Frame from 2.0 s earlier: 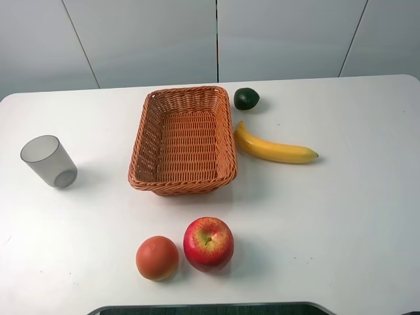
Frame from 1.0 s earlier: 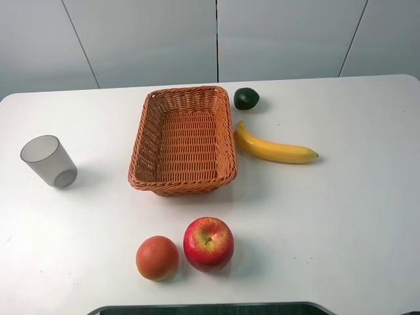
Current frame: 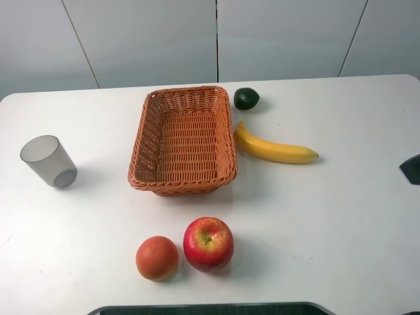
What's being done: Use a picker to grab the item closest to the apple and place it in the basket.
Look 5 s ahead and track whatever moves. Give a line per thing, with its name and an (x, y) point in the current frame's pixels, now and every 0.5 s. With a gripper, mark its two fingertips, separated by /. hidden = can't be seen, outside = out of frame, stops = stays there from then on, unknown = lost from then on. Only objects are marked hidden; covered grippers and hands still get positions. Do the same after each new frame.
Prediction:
black robot gripper: (404, 175)/(419, 180) (310, 222)/(327, 192) (215, 268)/(235, 204) (140, 304)/(161, 213) (139, 296)/(162, 212) (140, 294)/(163, 217) (144, 294)/(165, 222) (147, 292)/(167, 223) (151, 290)/(169, 224) (153, 290)/(170, 228) (155, 278)/(166, 233)

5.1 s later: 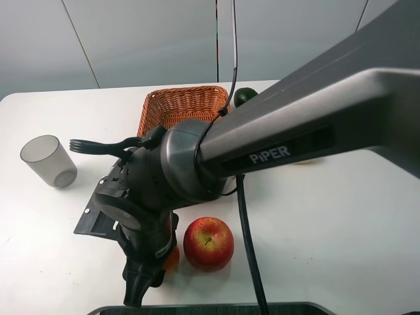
orange-red round peach: (158, 255) (158, 253) (144, 236) (149, 206) (165, 170) (181, 135) (186, 117) (176, 113) (171, 112) stops
black robot gripper: (156, 276)/(165, 234) (155, 275)/(165, 232) (140, 260)/(153, 214) (143, 227)/(159, 187) (156, 186)/(177, 157) (169, 145)/(194, 127) (168, 125)/(207, 112) (164, 123)/(214, 107) (203, 94)/(255, 85) (326, 92)/(372, 96) outside

